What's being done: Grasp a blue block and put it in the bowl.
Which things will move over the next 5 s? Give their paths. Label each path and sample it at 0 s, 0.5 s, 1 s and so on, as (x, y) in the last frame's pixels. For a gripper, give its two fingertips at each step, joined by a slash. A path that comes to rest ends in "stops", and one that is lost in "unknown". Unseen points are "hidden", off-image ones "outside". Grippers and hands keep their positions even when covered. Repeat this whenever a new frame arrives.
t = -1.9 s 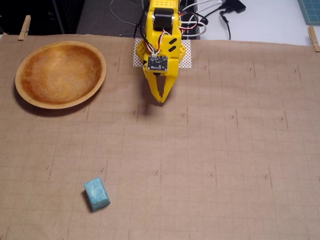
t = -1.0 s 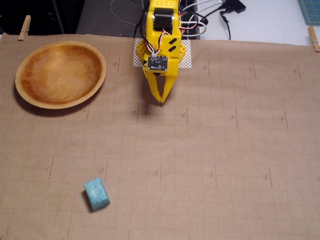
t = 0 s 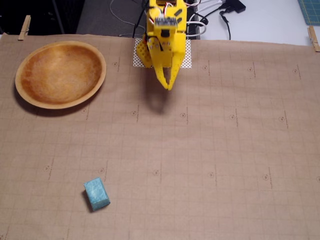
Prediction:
gripper: (168, 90)/(168, 90) (171, 85)/(171, 85) (165, 91)/(165, 91) (140, 120)/(140, 120) (138, 127)/(105, 119) (137, 143)/(98, 135) (141, 166)/(102, 159) (141, 170)/(105, 164) (136, 185)/(101, 178) (124, 196)/(85, 184) (108, 196)/(68, 180)

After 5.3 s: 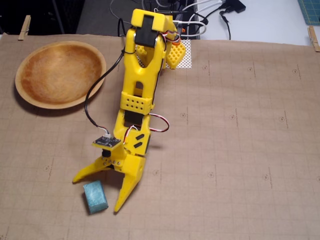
blue block: (96, 197) (96, 197) (96, 197) (95, 197) (98, 197) (102, 192) (107, 185) (113, 177) (77, 151) (44, 127) (30, 109)
gripper: (115, 205)/(73, 191) (116, 210)/(73, 197) (114, 215)/(71, 202) (106, 211)/(65, 196) (101, 215)/(82, 208) (102, 214)/(90, 210) (106, 205)/(95, 201) (115, 194)/(103, 191) (81, 168)/(69, 163) (40, 146)/(31, 140) (23, 126)/(16, 118)

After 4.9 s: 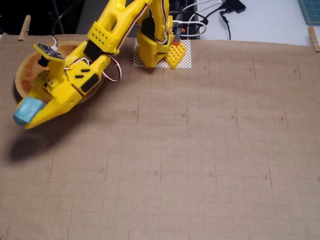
blue block: (29, 111) (34, 103) (38, 82) (42, 68) (50, 73) (50, 80) (60, 81) (67, 81) stops
gripper: (23, 128)/(16, 120) (31, 119)/(24, 111) (37, 96)/(32, 88) (42, 82)/(39, 74) (54, 86)/(51, 79) (55, 93)/(51, 84) (53, 95)/(42, 73) (51, 92)/(40, 69) (58, 72)/(43, 48) (78, 58)/(56, 35) (132, 85)/(97, 74)

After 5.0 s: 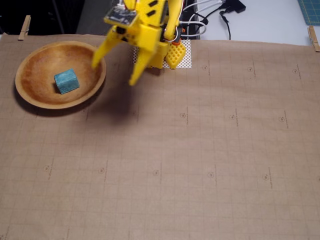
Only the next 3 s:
gripper: (132, 85)/(97, 74) (164, 110)/(148, 109) (163, 125)/(163, 125) (163, 122)/(163, 122) (162, 115)/(162, 115) (162, 103)/(162, 103) (162, 103)/(162, 103)

